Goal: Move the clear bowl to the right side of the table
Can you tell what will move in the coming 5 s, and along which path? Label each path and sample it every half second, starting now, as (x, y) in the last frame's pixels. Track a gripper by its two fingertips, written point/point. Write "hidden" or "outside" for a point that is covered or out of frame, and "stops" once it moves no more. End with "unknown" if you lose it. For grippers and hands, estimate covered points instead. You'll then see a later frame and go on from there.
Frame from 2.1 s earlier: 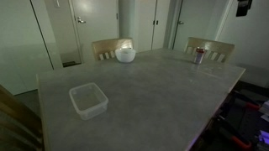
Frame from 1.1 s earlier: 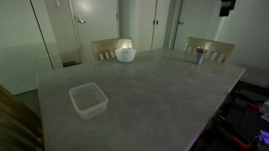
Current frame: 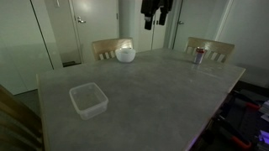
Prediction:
clear plastic container: (89, 101) (89, 101) (89, 101) (89, 101) (89, 101) (89, 101) (89, 101) (92, 98) (97, 94) (108, 88) (118, 82)
gripper: (160, 24)/(149, 28) (144, 32)/(131, 37) (142, 40)/(131, 46) (132, 53)/(115, 58) (115, 68)/(96, 74) (111, 79)/(91, 85) (112, 89)/(96, 93) (107, 95)/(103, 96) (110, 89)/(108, 89) (124, 82)/(123, 82) (126, 80)/(125, 80)

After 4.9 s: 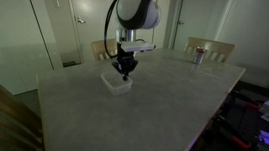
clear plastic container: (117, 83) (124, 77) (132, 71) (139, 67) (147, 63) (152, 60) (156, 58) (165, 55) (174, 54) (180, 55) (182, 55)
gripper: (126, 80)/(125, 80) (129, 79)/(128, 79) (139, 71)/(138, 71) (149, 67)/(148, 67) (157, 64)/(156, 64) (157, 64)/(156, 63) (164, 59)/(163, 59) (173, 57)/(172, 57) (180, 56)/(180, 56) (185, 56)/(184, 56) (188, 58)/(184, 57)

